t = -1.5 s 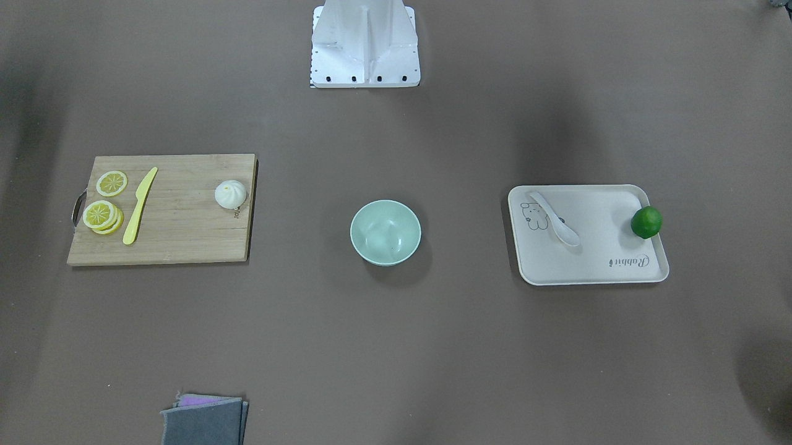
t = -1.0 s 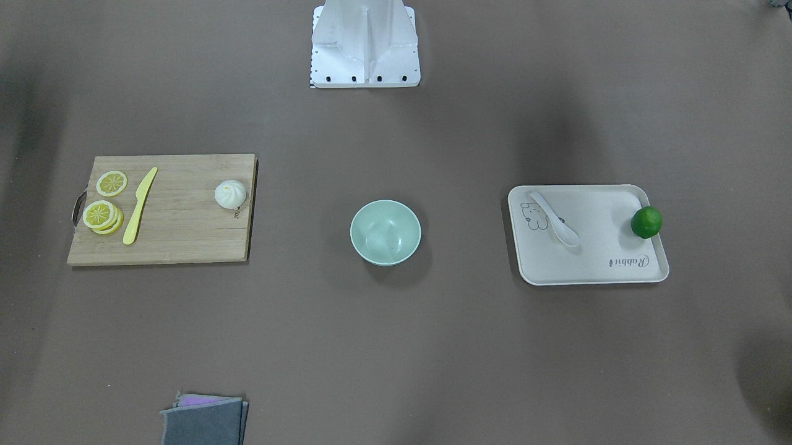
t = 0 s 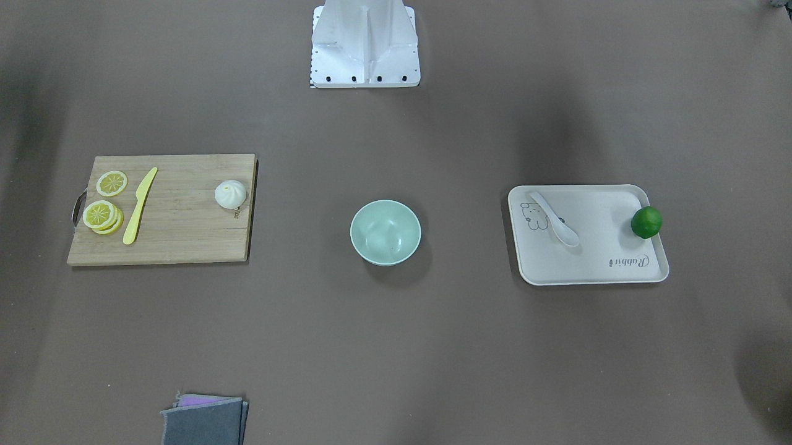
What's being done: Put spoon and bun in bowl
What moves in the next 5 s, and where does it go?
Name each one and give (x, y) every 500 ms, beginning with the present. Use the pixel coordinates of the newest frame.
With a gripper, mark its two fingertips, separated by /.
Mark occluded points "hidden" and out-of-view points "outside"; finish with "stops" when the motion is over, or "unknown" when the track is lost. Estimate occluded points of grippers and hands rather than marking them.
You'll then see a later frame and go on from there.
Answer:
robot's left gripper: outside outside outside outside outside outside outside outside outside/(791, 180) outside/(764, 195) (769, 225)/(717, 219)

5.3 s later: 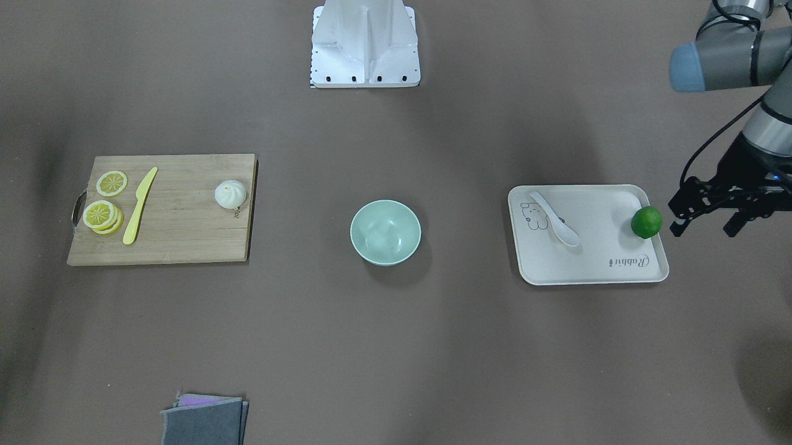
white ceramic spoon: (557, 221) (557, 221) (557, 221) (557, 221) (557, 221) (557, 222) (558, 222) (554, 222) (539, 220) (524, 217) (511, 217)
robot's left gripper: (727, 235)/(676, 234) (658, 230)/(615, 237) (612, 225)/(573, 235) (579, 217)/(542, 228) (566, 211)/(529, 222) (565, 210)/(530, 220) (563, 212)/(541, 219) (558, 213)/(542, 218) (548, 209)/(541, 211) (528, 203)/(521, 204) (495, 203)/(488, 204)
robot's right gripper: outside outside (37, 204)/outside (79, 203)/(32, 215) (102, 199)/(56, 213) (132, 191)/(87, 204) (143, 191)/(98, 203) (144, 191)/(99, 203) (147, 189)/(103, 201) (167, 189)/(124, 199) (230, 180)/(189, 189)

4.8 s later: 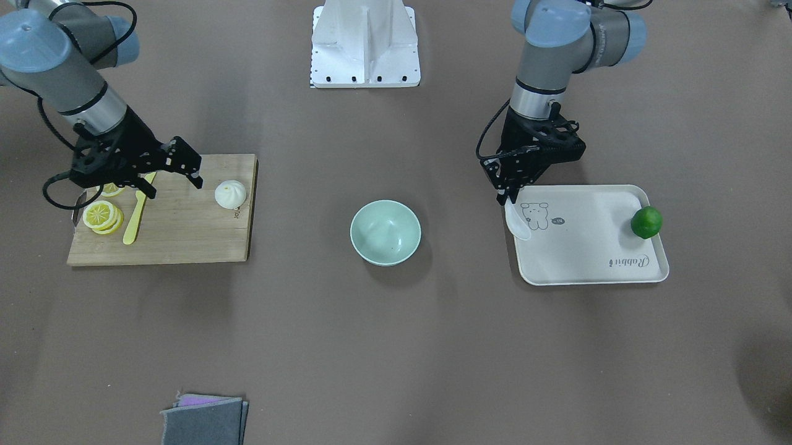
white ceramic spoon: (516, 216) (505, 219) (493, 221) (486, 222) (481, 222) (447, 221) (420, 218) (394, 216) (379, 216) (379, 221) (380, 225)
white steamed bun: (230, 194) (228, 194) (226, 194) (225, 198) (226, 205) (248, 204) (254, 203) (259, 203) (278, 204) (312, 207) (344, 211)
robot's left gripper: (509, 203)/(501, 204) (489, 203)/(481, 205) (485, 207)/(477, 208) (482, 209)/(475, 211) (477, 209)/(469, 210) (446, 208)/(438, 209) (404, 200)/(396, 200) (381, 199)/(373, 200) (387, 204)/(369, 206) (438, 199)/(391, 202) (549, 210)/(499, 212)
robot's right gripper: (200, 186)/(157, 195) (252, 175)/(212, 184) (255, 180)/(218, 186) (241, 190)/(216, 194) (235, 200)/(223, 201) (255, 198)/(245, 199) (265, 198)/(258, 198) (267, 197)/(260, 198) (274, 195)/(268, 195) (305, 197)/(299, 197) (363, 210)/(357, 211)

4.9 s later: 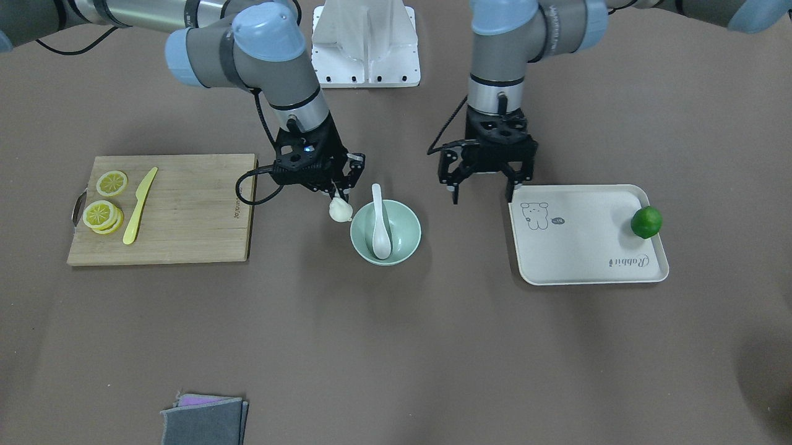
white steamed bun: (340, 209) (359, 222) (378, 234) (388, 236) (399, 238) stops
robot's left gripper: (534, 207)/(484, 209) (583, 216)/(531, 220) (590, 218)/(538, 222) (590, 216)/(537, 220) (635, 217)/(581, 223) (785, 206)/(722, 208) outside outside outside outside outside
robot's right gripper: (356, 206)/(349, 207) (382, 225)/(374, 226) (407, 218)/(376, 223) (392, 208)/(344, 218) (270, 209)/(220, 223) (127, 235)/(65, 244) outside outside outside outside outside

